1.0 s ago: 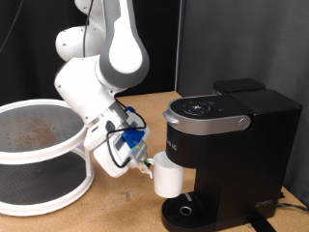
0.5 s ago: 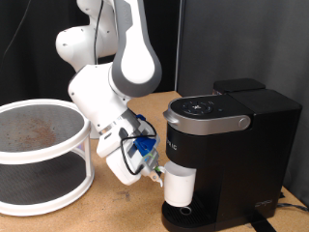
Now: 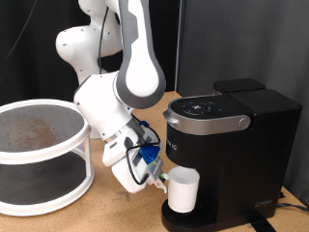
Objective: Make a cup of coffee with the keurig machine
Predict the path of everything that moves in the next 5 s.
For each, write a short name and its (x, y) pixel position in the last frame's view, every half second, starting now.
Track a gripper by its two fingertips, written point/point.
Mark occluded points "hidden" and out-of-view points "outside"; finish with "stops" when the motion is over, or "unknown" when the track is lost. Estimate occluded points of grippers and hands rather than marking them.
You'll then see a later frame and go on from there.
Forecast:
white mug with green-marked handle: (182, 189) (182, 192) (182, 195) (181, 197) stops
white robot gripper: (162, 185)/(164, 179) (157, 182)/(161, 170) (151, 179)/(158, 161) (146, 176)/(155, 151) (142, 160)/(149, 136) (141, 138)/(146, 117) (146, 111)/(149, 93) (153, 91)/(153, 74) (163, 70)/(158, 58) (173, 49)/(162, 41) (182, 48)/(169, 44)

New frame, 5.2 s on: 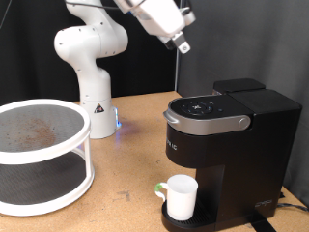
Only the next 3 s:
white robot gripper: (186, 49)/(171, 47) (205, 46)/(188, 37) (212, 49)/(190, 46) (216, 55)/(191, 54) (214, 70)/(190, 64) (207, 87)/(191, 81) (202, 93)/(193, 89)

